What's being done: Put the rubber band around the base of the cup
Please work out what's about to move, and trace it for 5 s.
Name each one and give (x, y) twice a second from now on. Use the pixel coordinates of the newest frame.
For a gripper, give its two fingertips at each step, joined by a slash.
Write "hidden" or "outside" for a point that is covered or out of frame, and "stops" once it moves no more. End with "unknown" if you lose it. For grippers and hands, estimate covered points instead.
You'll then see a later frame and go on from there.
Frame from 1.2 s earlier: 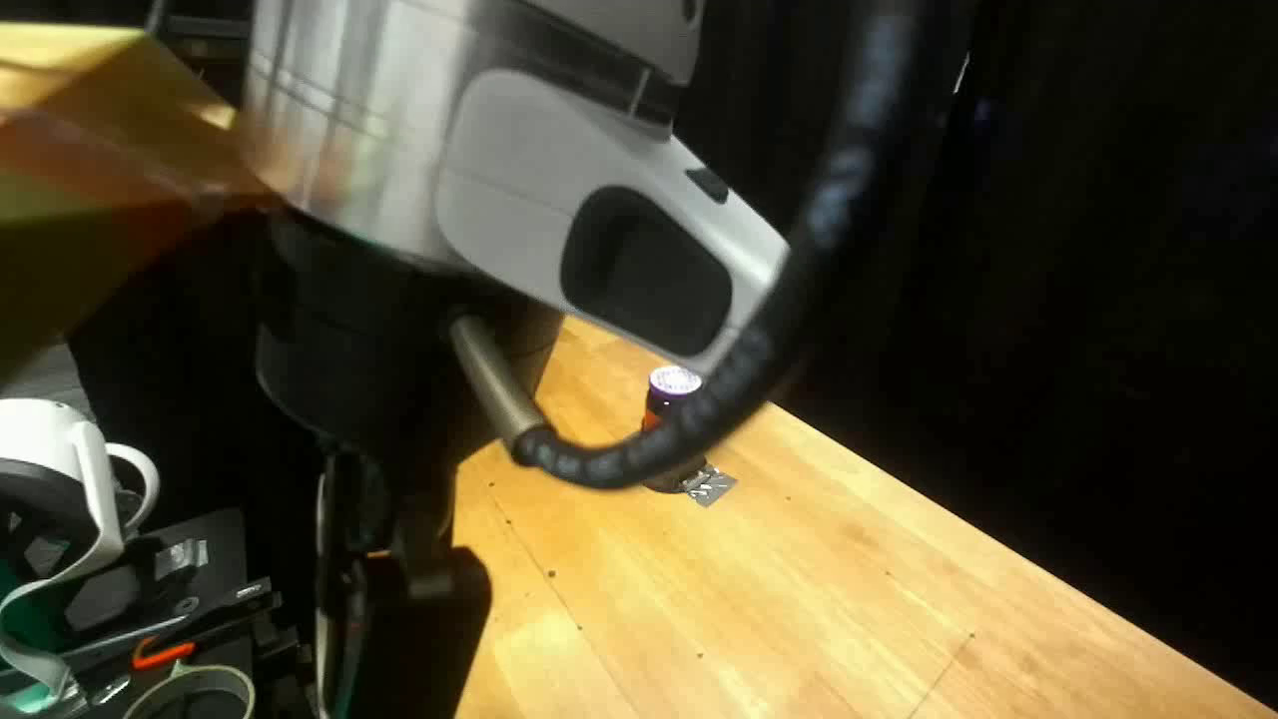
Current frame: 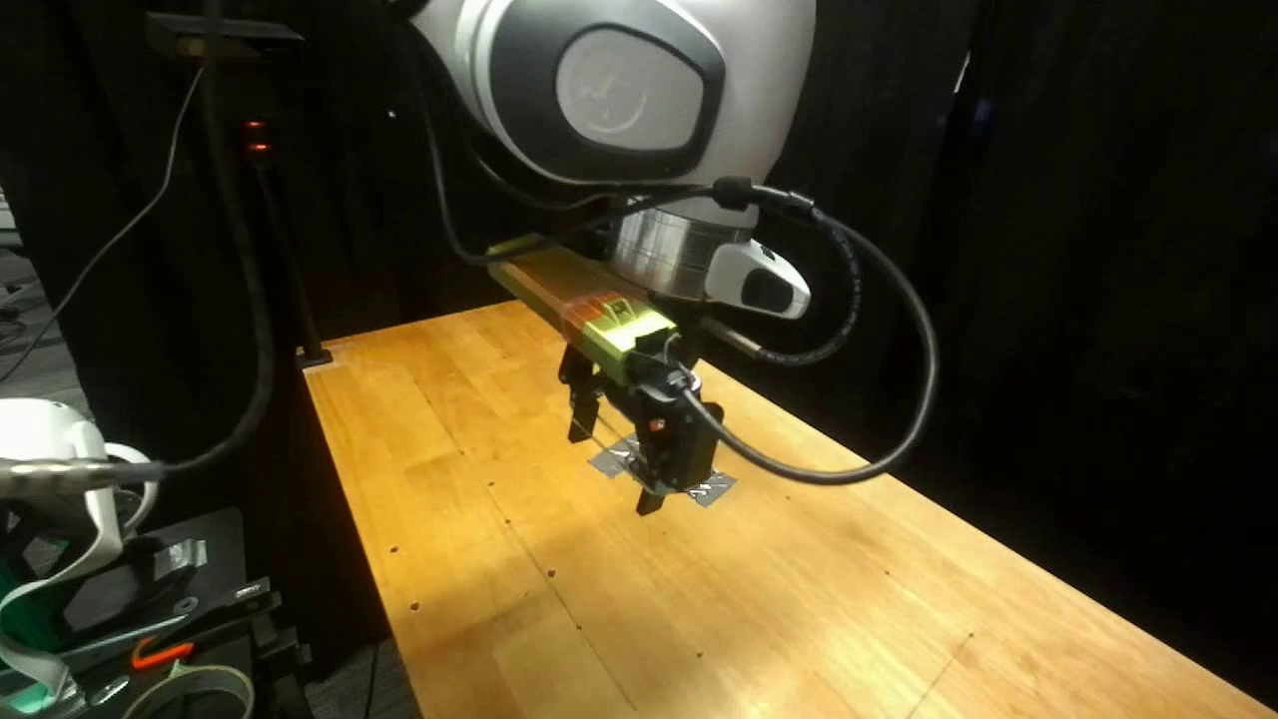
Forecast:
rubber band: (619, 455) (656, 414) (694, 373) (689, 377) (677, 393) (659, 406) (649, 420) (656, 425) stops
gripper: (644, 513)/(579, 446) (723, 437)/(666, 388) (724, 401)/(674, 358) (706, 407)/(657, 371) (704, 423)/(653, 391) (693, 428)/(637, 400) (658, 452)/(599, 424) (653, 455)/(626, 446) (642, 474)/(633, 471) (645, 466)/(637, 461) (625, 463)/(620, 459)

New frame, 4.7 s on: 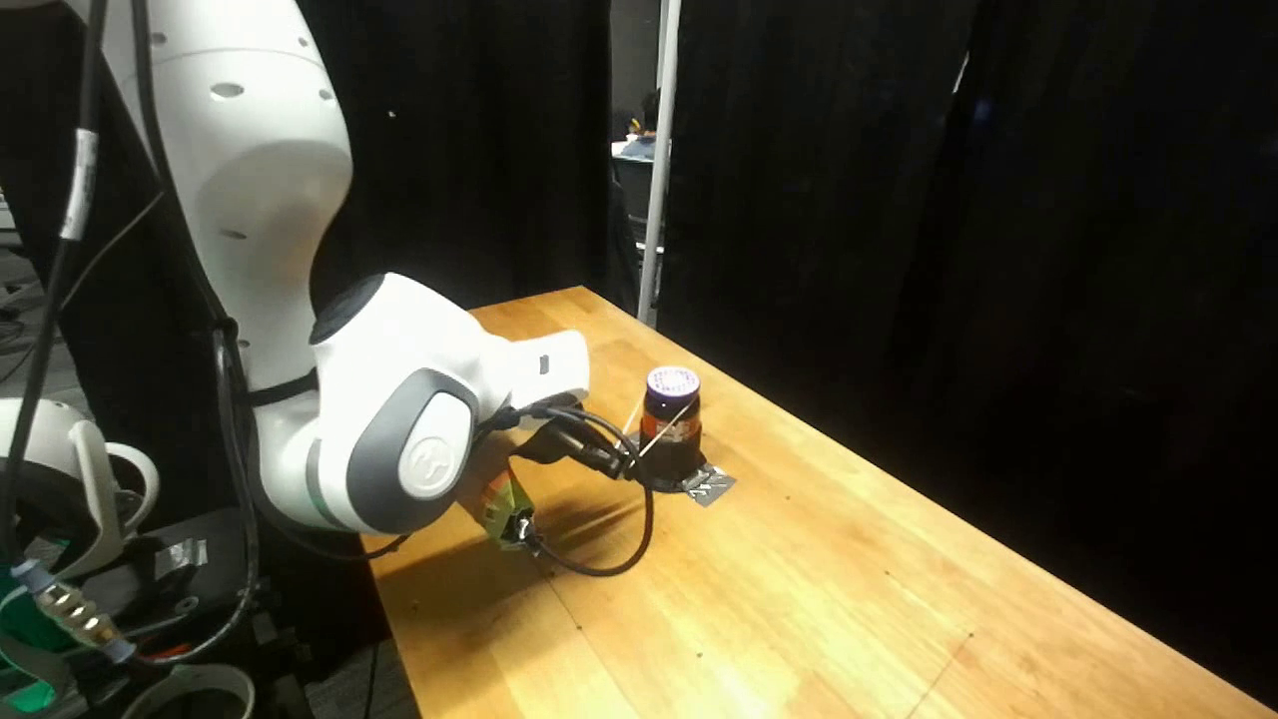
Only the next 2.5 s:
gripper: (627, 471)/(619, 466) (619, 463)/(613, 459) (634, 394)/(628, 392) (627, 412)/(613, 406) (683, 439)/(638, 429) (727, 512)/(658, 491)

